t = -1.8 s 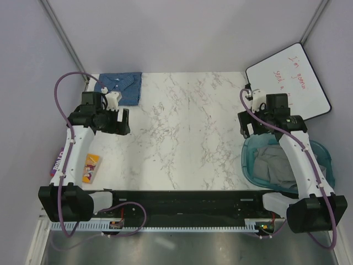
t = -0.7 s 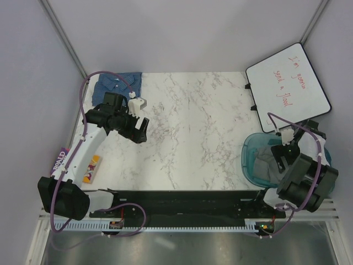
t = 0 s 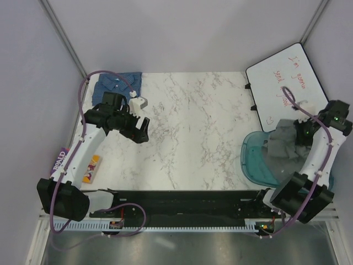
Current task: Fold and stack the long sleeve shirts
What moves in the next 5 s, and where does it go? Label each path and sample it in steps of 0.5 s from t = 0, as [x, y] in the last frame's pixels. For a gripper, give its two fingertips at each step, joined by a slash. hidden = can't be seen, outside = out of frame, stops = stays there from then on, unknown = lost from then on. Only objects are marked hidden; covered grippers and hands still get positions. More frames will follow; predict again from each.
gray long sleeve shirt: [287, 152] [230, 102] [194, 98] [176, 119] [176, 119] [176, 119] [174, 119] [174, 119] [172, 113] [171, 111] [172, 115]
robot's left gripper: [134, 130]/[148, 139] [118, 115]/[133, 119] [118, 115]/[133, 118] [150, 138]/[160, 147] [158, 145]/[166, 157] [144, 126]/[144, 126] [125, 94]/[125, 94] [165, 112]/[165, 112] [156, 57]/[156, 57] [146, 55]/[146, 55] [145, 73]/[145, 73]
robot's right gripper: [298, 142]/[298, 142] [255, 76]/[255, 76] [222, 85]/[236, 86] [222, 110]/[235, 107] [213, 120]/[225, 118] [220, 124]/[220, 124] [229, 119]/[229, 119] [224, 123]/[234, 116] [218, 110]/[230, 98] [196, 110]/[203, 91] [190, 105]/[192, 87]

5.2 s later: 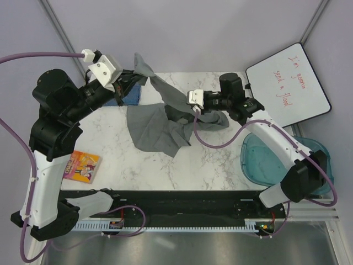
gray long sleeve shirt: [172, 116] [181, 117] [192, 118] [198, 122] [199, 128] [199, 134] [196, 139] [191, 146] [193, 145] stops
robot's left gripper: [143, 72]/[143, 72] [172, 153]/[172, 158] [151, 146]/[153, 151] [151, 143]/[151, 143] [145, 143]/[146, 150] [152, 149]/[155, 158] [145, 156]/[145, 156] [140, 140]/[140, 142] [136, 133]/[144, 148] [146, 144]/[152, 158] [146, 147]/[149, 154]
robot's right gripper: [187, 103]/[187, 102] [201, 66]/[201, 66] [212, 70]/[212, 70] [213, 68]/[213, 68] [228, 88]/[228, 88] [223, 94]/[223, 94] [228, 106]/[228, 106] [218, 118]/[218, 118] [218, 114]/[218, 114] [220, 114]/[220, 114] [221, 114]/[221, 114]

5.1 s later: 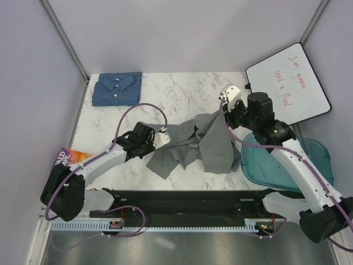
gray long sleeve shirt: [195, 145] [191, 132] [192, 107] [198, 95] [201, 114] [194, 139] [183, 157] [181, 155] [177, 145] stops
robot's left gripper: [145, 147]/[146, 150] [134, 124]/[134, 124] [101, 61]/[101, 61] [52, 63]/[52, 63] outside [75, 64]/[75, 64] [131, 106]/[131, 106] [139, 103]/[139, 103] [125, 100]/[125, 100] [120, 100]/[126, 103] [126, 113]/[134, 119]
robot's right gripper: [221, 114]/[221, 114] [224, 108]/[224, 108] [248, 41]/[248, 41] [305, 26]/[305, 26] outside [290, 33]/[290, 33] [222, 88]/[222, 88] [212, 90]/[212, 90] [203, 85]/[211, 80] [212, 87]/[222, 81] [211, 127]/[219, 124]

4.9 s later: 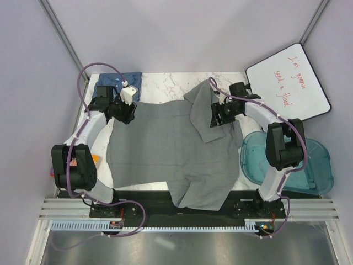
robot's left gripper: [126, 112]/[134, 118] [127, 115]/[135, 120] [127, 115]/[135, 120] [126, 112]/[135, 117] [118, 100]/[127, 104] [124, 90]/[128, 95] [126, 96]/[128, 101] [126, 99]/[128, 104] [126, 99]/[128, 105] [127, 101]/[128, 104] [127, 105]/[127, 105]
robot's right gripper: [211, 126]/[219, 124] [214, 129]/[223, 127] [213, 132]/[222, 131] [211, 108]/[211, 108] [214, 73]/[214, 73] [216, 83]/[216, 83] [219, 88]/[219, 88] [219, 94]/[219, 94] [220, 97]/[220, 97] [221, 100]/[221, 100] [223, 103]/[223, 103]

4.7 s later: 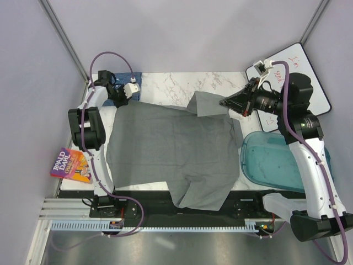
gray long sleeve shirt: [176, 149] [176, 151] [177, 155] stops
robot's left gripper: [128, 103]/[128, 104] [126, 107]/[126, 107] [127, 125]/[127, 125] [126, 139]/[126, 139] [125, 136]/[125, 138] [123, 136]/[124, 138] [123, 134]/[123, 134] [122, 135]/[122, 135] [122, 133]/[122, 137] [129, 107]/[136, 128] [168, 119]/[174, 143]
robot's right gripper: [221, 101]/[221, 101] [224, 105]/[224, 105] [226, 117]/[226, 117] [225, 126]/[225, 126] [225, 123]/[225, 123] [225, 122]/[225, 122] [225, 121]/[225, 121] [226, 119]/[226, 119] [224, 123]/[224, 123] [211, 123]/[211, 123] [202, 119]/[202, 119]

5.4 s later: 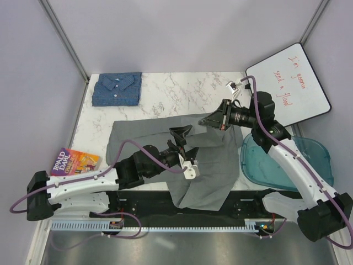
gray long sleeve shirt: [177, 157] [177, 157] [177, 157] [177, 157] [177, 157] [177, 156] [177, 157] [177, 157] [176, 156] [174, 150] [170, 139]
robot's left gripper: [193, 127]/[199, 147] [196, 130]/[196, 130] [182, 149]/[182, 149] [174, 182]/[174, 182] [182, 160]/[182, 160] [151, 116]/[151, 116] [135, 132]/[135, 132] [124, 128]/[128, 128] [125, 136]/[131, 139] [125, 136]/[129, 138] [124, 130]/[131, 134]
robot's right gripper: [200, 122]/[200, 122] [201, 127]/[201, 127] [224, 132]/[228, 127] [224, 120]/[228, 118] [221, 111]/[224, 110] [221, 109]/[226, 109] [217, 118]/[221, 117] [214, 124]/[218, 122] [206, 133]/[209, 132] [203, 130]/[205, 129] [205, 129]/[212, 122]

